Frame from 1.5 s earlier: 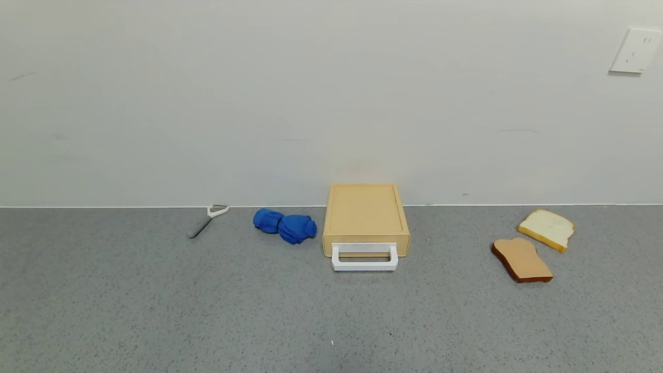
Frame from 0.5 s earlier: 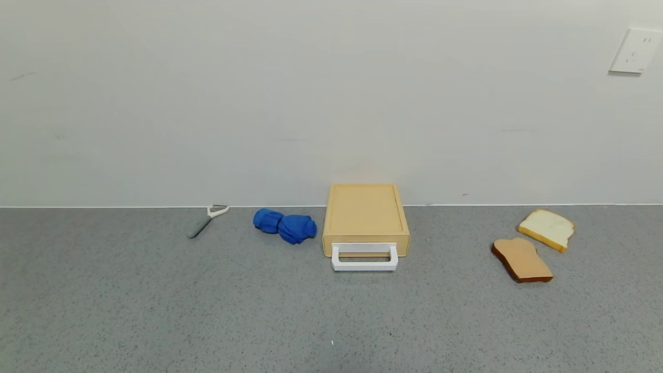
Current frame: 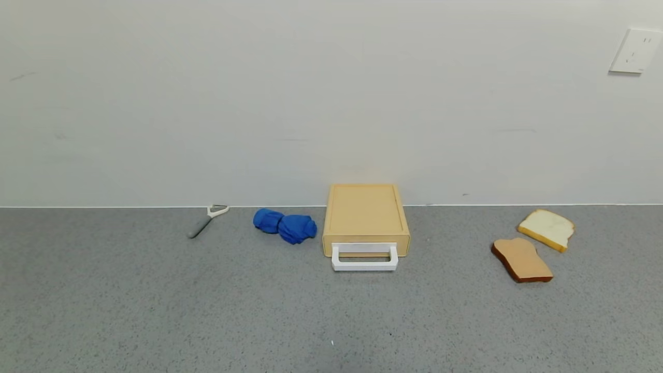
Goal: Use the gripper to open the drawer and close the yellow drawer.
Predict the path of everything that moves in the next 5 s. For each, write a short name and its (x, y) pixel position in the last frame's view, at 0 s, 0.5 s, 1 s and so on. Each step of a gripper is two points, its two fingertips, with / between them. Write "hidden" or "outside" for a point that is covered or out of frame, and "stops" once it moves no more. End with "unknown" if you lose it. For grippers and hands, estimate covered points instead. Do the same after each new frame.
robot's left gripper: outside outside/(68, 323) (148, 212)/(200, 239) (266, 210)/(306, 236) (321, 229)/(357, 258) (342, 245)/(377, 274) (353, 253)/(386, 282) (353, 255)/(384, 282) stops

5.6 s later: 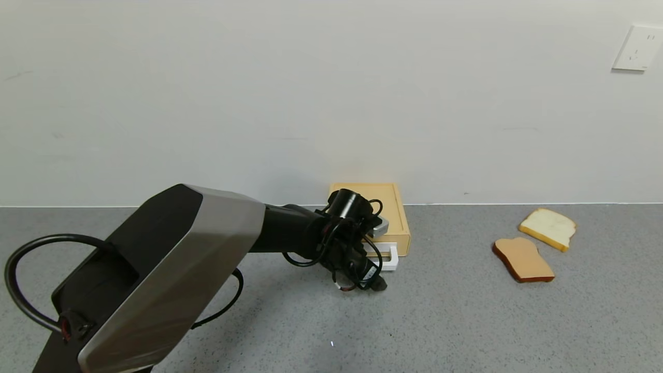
yellow drawer with white handle: (366, 226) (367, 229) (367, 235) (368, 244) (368, 250) (368, 257) (368, 264) (368, 275) (369, 285) (369, 290) (369, 291)
robot's left gripper: (353, 262)/(384, 288) (351, 269)/(382, 296) (352, 279)/(383, 310) (350, 292)/(382, 326) (348, 299)/(382, 333) (348, 310)/(383, 346) (347, 318)/(384, 355) (346, 335)/outside (342, 347)/outside (341, 352)/outside (343, 343)/outside

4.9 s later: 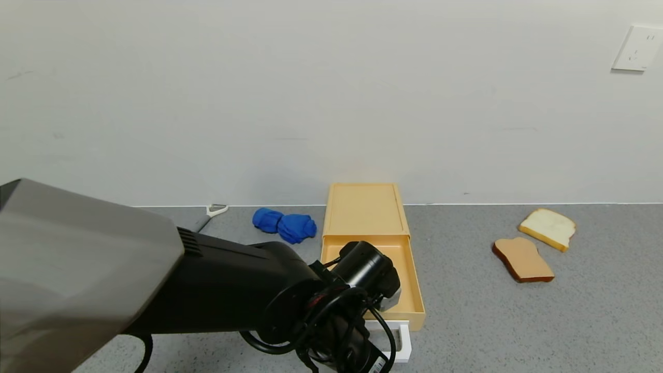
robot's left gripper: (343, 346)/outside (340, 317)/(390, 363) (287, 280)/(338, 315) (255, 271)/(307, 303) (254, 275)/(305, 309) (256, 274)/(307, 308) (255, 279)/(306, 314) (261, 274)/(312, 308) (271, 288)/(322, 329) (292, 300)/(344, 348) (321, 315)/(379, 359)

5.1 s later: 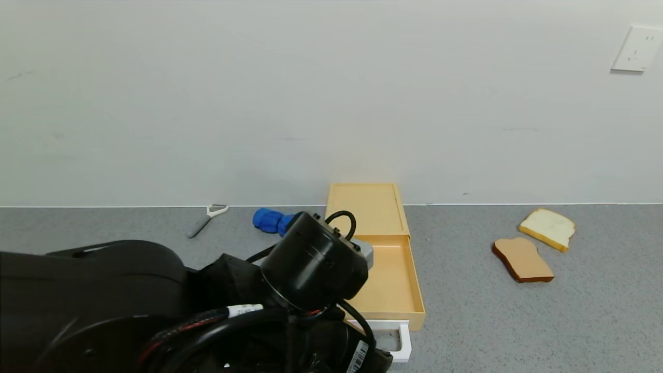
yellow drawer with white handle: (369, 291) (369, 291) (369, 291) (369, 291) (369, 290) (369, 289) (369, 283) (369, 279) (369, 273) (368, 263) (368, 254)
robot's left gripper: (328, 321)/(388, 361) (346, 334)/(409, 363) (347, 342)/(408, 361) (345, 332)/(404, 344) (340, 331)/(398, 337) (338, 321)/(392, 324) (337, 310)/(390, 312) (338, 305)/(389, 306) (337, 299)/(386, 299) (336, 291)/(384, 292) (339, 281)/(386, 280)

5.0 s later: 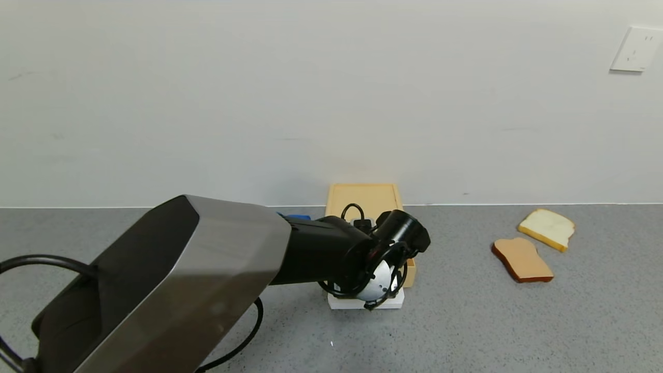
yellow drawer with white handle: (368, 254) (368, 251) (368, 250) (367, 244) (367, 239) (367, 236) (366, 231) stops
robot's left gripper: (339, 281)/(386, 280) (341, 274)/(388, 273) (341, 269)/(388, 268) (340, 262)/(386, 262) (339, 257)/(383, 258) (338, 254)/(382, 255) (337, 247)/(380, 248) (337, 242)/(379, 242) (337, 241)/(379, 241) (331, 236)/(376, 238) (302, 211)/(359, 219)

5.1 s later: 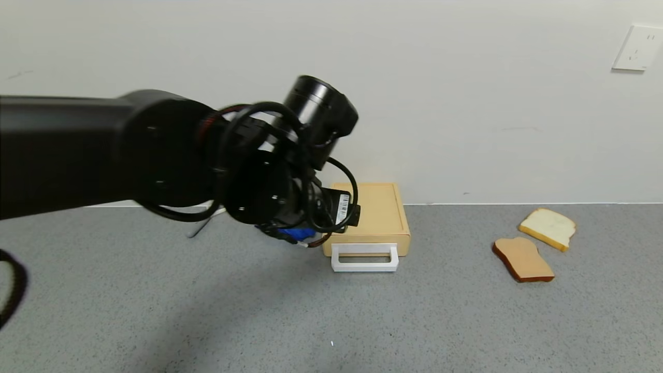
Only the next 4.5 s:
robot's left gripper: (296, 209)/(354, 219) (198, 188)/(268, 212) outside/(36, 229) outside outside outside outside outside outside outside

